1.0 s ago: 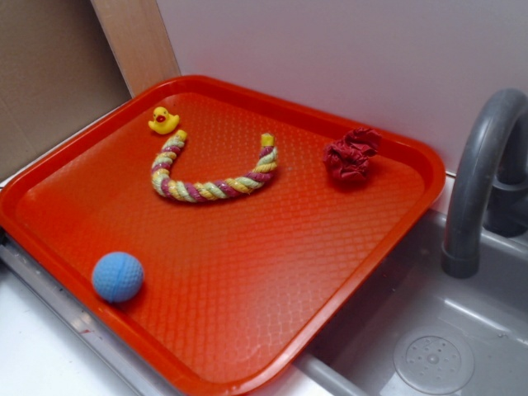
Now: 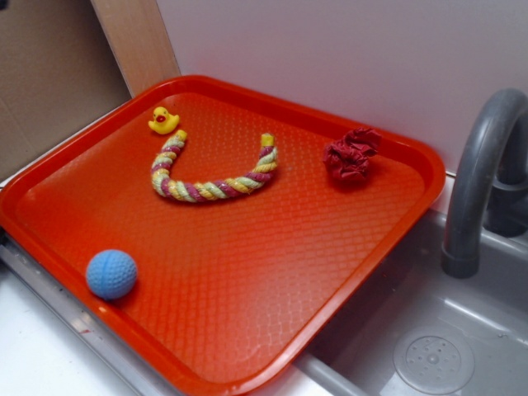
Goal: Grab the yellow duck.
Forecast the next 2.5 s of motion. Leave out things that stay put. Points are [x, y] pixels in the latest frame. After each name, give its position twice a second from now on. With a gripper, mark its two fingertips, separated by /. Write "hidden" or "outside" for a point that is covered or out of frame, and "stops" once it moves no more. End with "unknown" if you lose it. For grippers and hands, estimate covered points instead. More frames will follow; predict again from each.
yellow rubber duck: [164, 121] [164, 121] [164, 120] [162, 118] [149, 114] [105, 60]
robot's right gripper: outside [7, 41]/[62, 19] [96, 81]/[144, 59] [127, 116]/[172, 101] [136, 122]/[170, 113] [92, 66]/[128, 60]

